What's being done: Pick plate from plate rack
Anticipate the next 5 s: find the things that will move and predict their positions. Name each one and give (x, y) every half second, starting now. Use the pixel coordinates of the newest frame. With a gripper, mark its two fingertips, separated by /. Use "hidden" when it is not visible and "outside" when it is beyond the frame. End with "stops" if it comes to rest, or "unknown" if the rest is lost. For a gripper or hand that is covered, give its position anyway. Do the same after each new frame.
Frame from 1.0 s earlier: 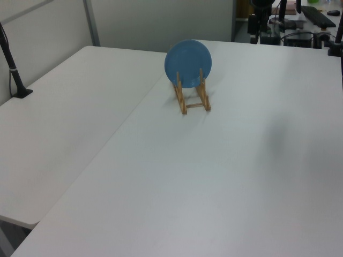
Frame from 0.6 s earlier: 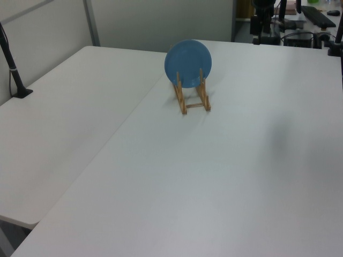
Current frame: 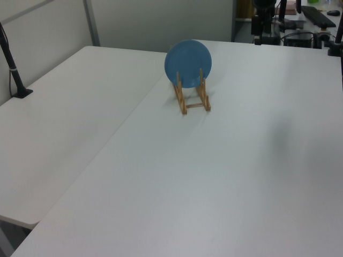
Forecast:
blue plate: (188, 64) (188, 64) (188, 64) (188, 64) (188, 64) (188, 64) (188, 63) (186, 60) (190, 49) (189, 37) (205, 64)
gripper: (267, 32)/(258, 44) (265, 31)/(256, 43) (245, 36)/(235, 46) (224, 39)/(214, 47) (214, 40)/(204, 47) (208, 45)/(204, 48) (208, 47)/(204, 50) (206, 48)/(205, 49) (209, 37)/(208, 38) (211, 25)/(210, 26) (223, 52)/(223, 53)

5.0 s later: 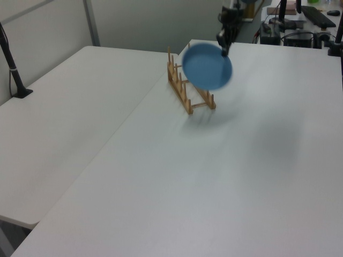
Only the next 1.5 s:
blue plate: (207, 66) (247, 105) (261, 129) (263, 137)
gripper: (225, 55)/(224, 55) (246, 88)/(246, 88) (256, 114)/(256, 114) (253, 112)/(255, 117)

